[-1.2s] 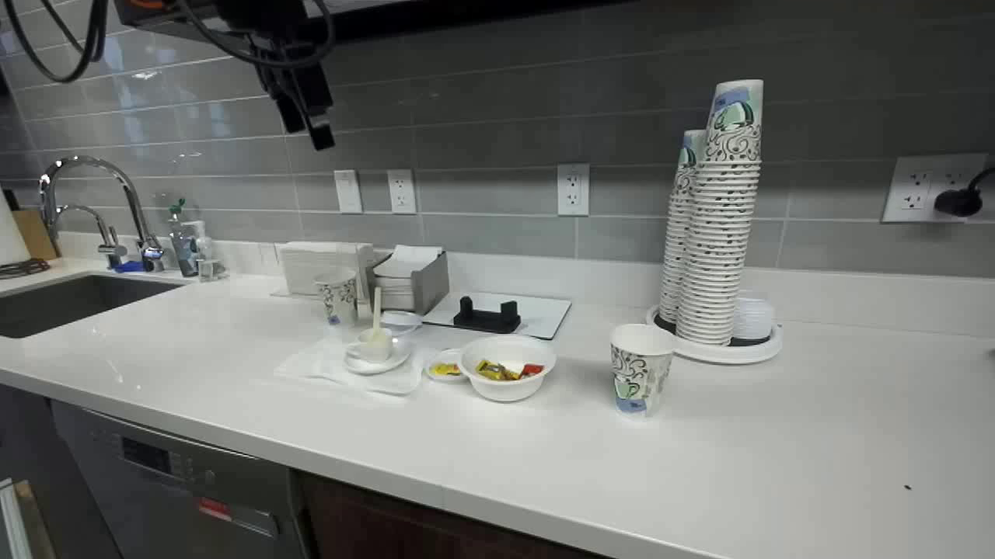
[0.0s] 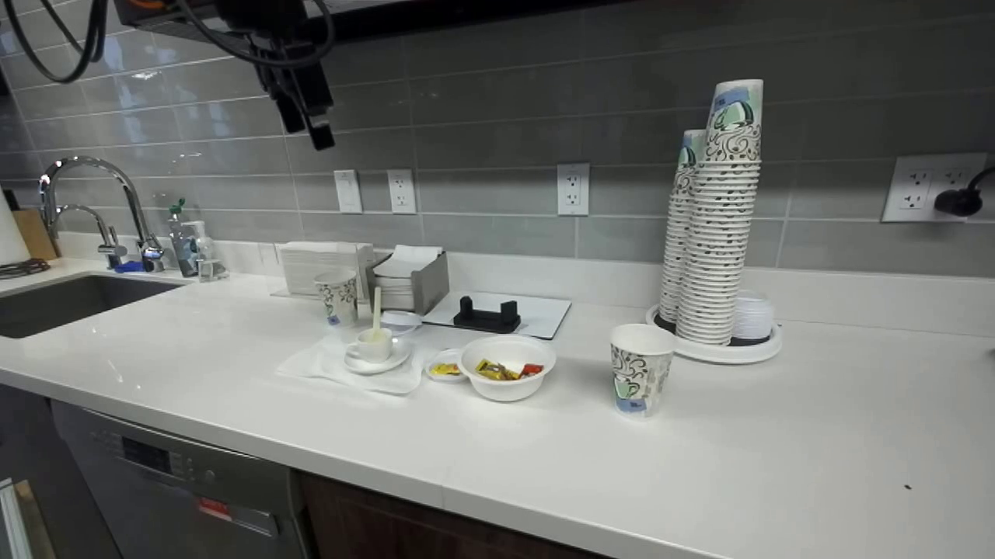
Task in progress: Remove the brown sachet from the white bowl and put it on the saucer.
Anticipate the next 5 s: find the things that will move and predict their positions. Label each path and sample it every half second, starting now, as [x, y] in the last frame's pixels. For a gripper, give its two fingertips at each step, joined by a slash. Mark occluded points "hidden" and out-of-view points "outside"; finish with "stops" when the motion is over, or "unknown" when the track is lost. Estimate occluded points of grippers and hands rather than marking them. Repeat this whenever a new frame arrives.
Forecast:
brown sachet: [505, 371] [505, 371] [505, 371] [505, 371] [505, 371] [505, 371] [505, 371] [506, 371] [507, 372] [510, 364] [498, 327]
gripper: [327, 148]/[302, 133] [401, 183]/[357, 180] [472, 254]/[417, 258] [495, 264]/[439, 269] [510, 287]/[453, 302] [510, 325]/[456, 340] [510, 354]/[478, 363] [508, 358]/[495, 362] [508, 368]/[497, 371] [512, 354]/[511, 354] [504, 304]/[504, 304]

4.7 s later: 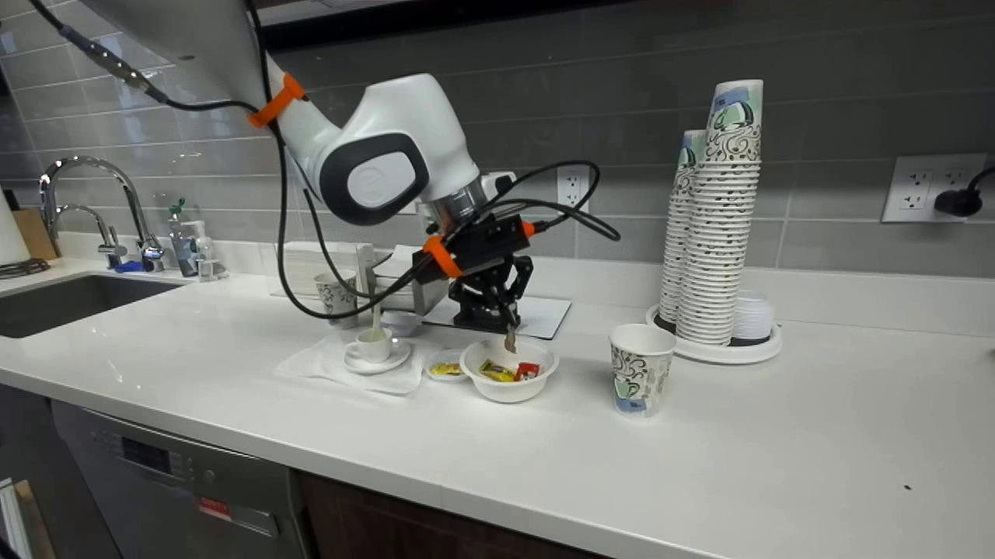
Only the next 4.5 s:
brown sachet: [510, 339] [490, 319] [493, 331] [478, 321] [450, 314] [438, 317] [423, 315] [414, 333] [405, 351] [400, 360]
gripper: [512, 324]/[511, 324] [490, 303]/[489, 303] [492, 317]/[491, 317] [482, 308]/[481, 308] [449, 303]/[449, 303] [458, 303]/[439, 305] [467, 293]/[422, 295] [472, 289]/[424, 290] [435, 300]/[385, 294] [412, 254]/[362, 248]

